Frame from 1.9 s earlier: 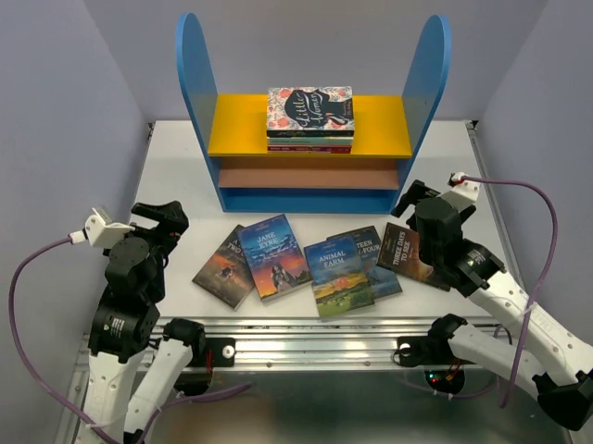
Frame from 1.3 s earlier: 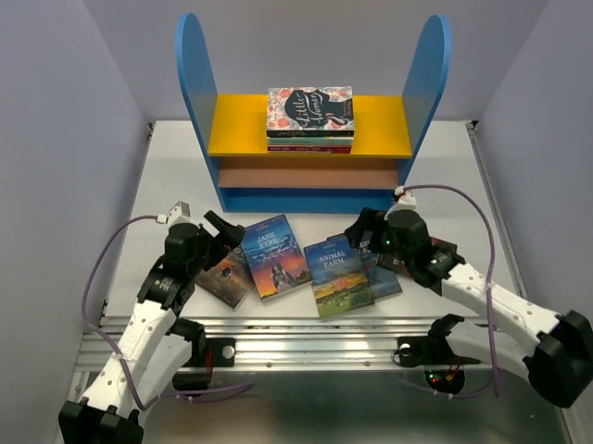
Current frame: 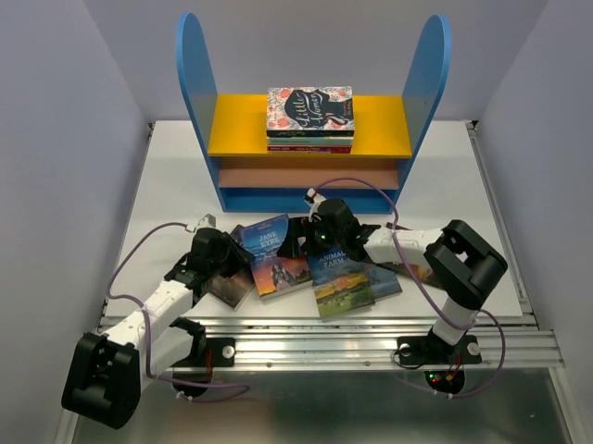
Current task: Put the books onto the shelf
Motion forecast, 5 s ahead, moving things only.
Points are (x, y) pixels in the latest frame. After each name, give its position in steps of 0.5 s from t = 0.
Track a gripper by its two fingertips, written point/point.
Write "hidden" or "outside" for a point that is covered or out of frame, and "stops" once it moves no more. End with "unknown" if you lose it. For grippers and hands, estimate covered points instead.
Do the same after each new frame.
Jane Eyre book: (275, 257) (275, 256) (274, 254) (277, 252) (288, 245) (294, 231) (293, 228) (284, 228) (269, 188) (252, 147) (230, 73)
robot's left gripper: (247, 261)/(253, 257) (247, 260)/(252, 257) (248, 260)/(252, 257) (248, 260)/(253, 257) (244, 249)/(262, 235) (256, 241)/(271, 232) (274, 237)/(286, 237) (277, 237)/(280, 239) (271, 228)/(276, 230) (241, 155)/(249, 159) (222, 87)/(234, 91)
robot's right gripper: (276, 254)/(296, 250) (275, 252)/(296, 249) (272, 245)/(290, 242) (282, 248)/(286, 247) (296, 250)/(300, 249) (306, 233)/(309, 232) (305, 230)/(308, 230) (302, 224)/(304, 223) (301, 213)/(319, 204) (334, 195)/(360, 189) (335, 196)/(363, 189)

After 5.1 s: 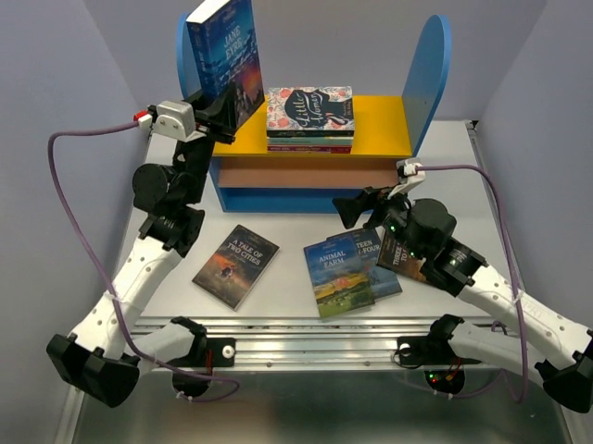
Jane Eyre book: (226, 57) (239, 57) (236, 75) (232, 93) (220, 98) (213, 98) (211, 96) stops
robot's left gripper: (217, 76)/(230, 79) (229, 74)/(242, 75) (235, 98)/(246, 99) (228, 115)/(238, 115) (217, 121)/(228, 119) (214, 121)/(224, 119) (212, 119)/(222, 116) (207, 114)/(217, 112) stops

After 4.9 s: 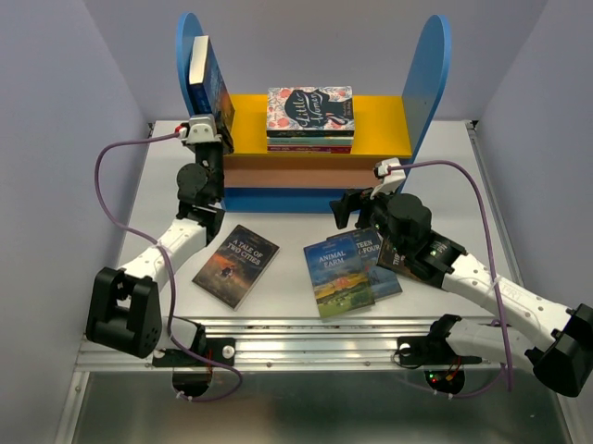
robot's left gripper: (206, 112)/(219, 111) (203, 112)/(224, 110) (194, 119)/(228, 117) (197, 124)/(231, 124) (243, 127)/(274, 130) (238, 110)/(250, 106) (239, 113)/(243, 111) (233, 116)/(237, 115) (234, 116)/(237, 115) (234, 109)/(241, 108) (250, 99)/(280, 101)

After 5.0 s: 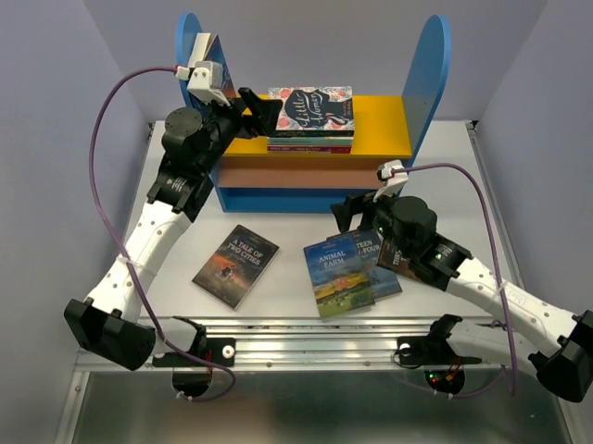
Animal Farm book: (339, 277) (339, 277) (339, 277) (339, 277) (341, 277) (341, 276) (338, 274) (337, 265) (343, 226) (332, 221) (319, 223)
robot's left gripper: (250, 99)/(281, 101) (261, 173)/(282, 184) (285, 264)/(304, 262) (305, 273)/(327, 268) (312, 269)/(323, 266) (315, 268)/(323, 266) (316, 268)/(323, 266) (314, 268)/(323, 266) (295, 229)/(320, 228) (260, 201)/(280, 207) (280, 209)/(295, 222)
robot's right gripper: (332, 203)/(363, 193) (341, 216)/(371, 209) (345, 243)/(376, 243) (342, 255)/(371, 256) (342, 267)/(371, 268) (344, 271)/(364, 271) (333, 264)/(347, 264) (344, 262)/(346, 262) (355, 219)/(357, 218) (344, 214)/(345, 213) (332, 216)/(332, 215)

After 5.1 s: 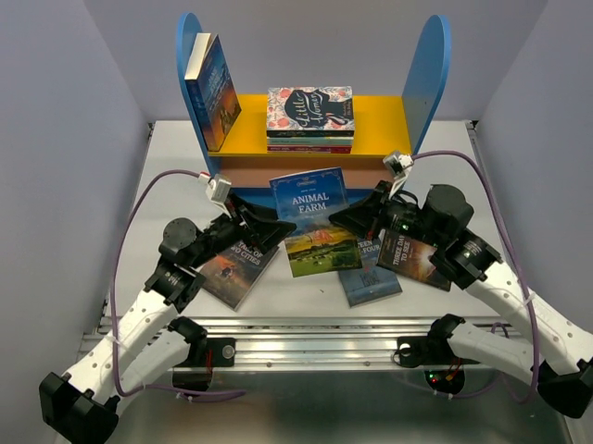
Animal Farm book: (317, 223) (307, 221) (286, 198) (248, 120) (232, 57) (235, 67) (231, 81) (228, 89) stops
robot's left gripper: (283, 211)/(295, 223) (287, 215)/(292, 220) (280, 211)/(281, 212) (232, 130)/(234, 131) (233, 61)/(236, 61) (234, 81)/(237, 81) (226, 94)/(228, 94) (226, 97)/(228, 97) (224, 97)/(226, 97) (221, 98)/(223, 98) (215, 101)/(228, 101)
robot's right gripper: (329, 215)/(330, 214) (319, 211)/(320, 210) (311, 209)/(325, 193) (334, 195)/(357, 180) (338, 193)/(366, 183) (339, 193)/(368, 182) (339, 194)/(368, 183) (339, 194)/(367, 183) (338, 198)/(366, 187) (336, 200)/(363, 189) (334, 202)/(361, 189)

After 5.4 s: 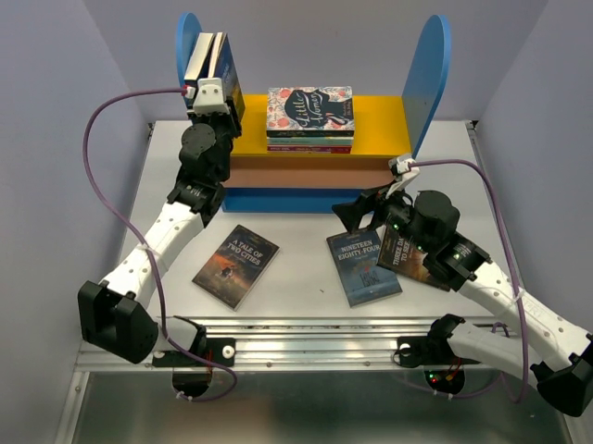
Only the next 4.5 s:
robot's left gripper: (212, 100)/(228, 99) (207, 96)/(232, 94) (182, 89)/(223, 85) (222, 57)/(261, 62) (242, 76)/(278, 72) (234, 81)/(268, 72) (230, 86)/(264, 75) (238, 83)/(272, 74) (261, 68)/(295, 64) (274, 147)/(300, 158)
robot's right gripper: (333, 204)/(359, 191) (330, 207)/(355, 193) (328, 209)/(353, 195) (329, 209)/(353, 194) (329, 208)/(355, 194) (329, 207)/(355, 193) (330, 206)/(356, 193) (329, 207)/(355, 193) (330, 208)/(355, 195) (352, 231)/(381, 227)

